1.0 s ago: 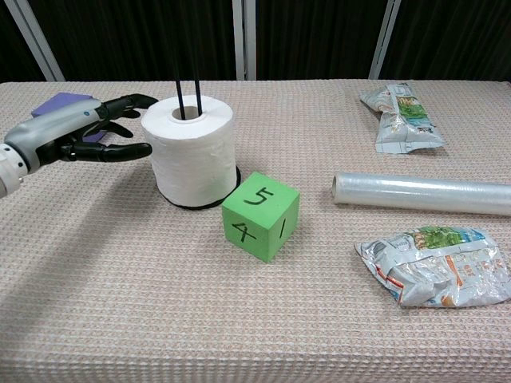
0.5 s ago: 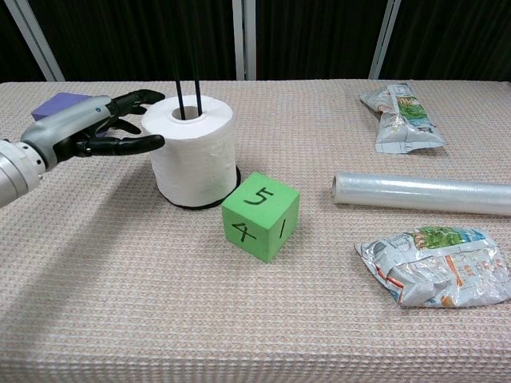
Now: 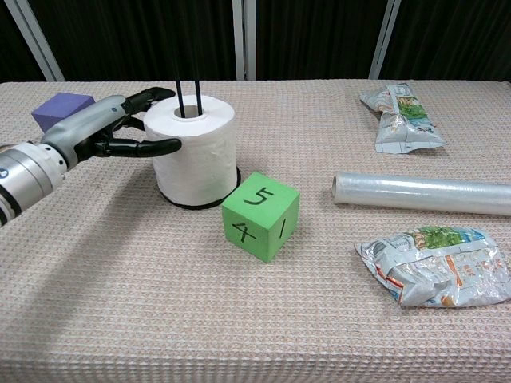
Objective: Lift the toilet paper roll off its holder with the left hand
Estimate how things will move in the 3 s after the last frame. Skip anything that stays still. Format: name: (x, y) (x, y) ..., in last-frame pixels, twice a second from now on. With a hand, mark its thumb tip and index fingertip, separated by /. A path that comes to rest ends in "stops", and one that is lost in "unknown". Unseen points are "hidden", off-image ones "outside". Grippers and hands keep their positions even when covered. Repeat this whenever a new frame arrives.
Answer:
white toilet paper roll: (192, 150) (192, 148) (184, 115) (166, 49) hidden (9, 107) (31, 164)
left robot hand: (180, 144)/(175, 93) (188, 168)/(183, 91) (178, 135)/(169, 58) (157, 65)/(139, 2) outside outside outside

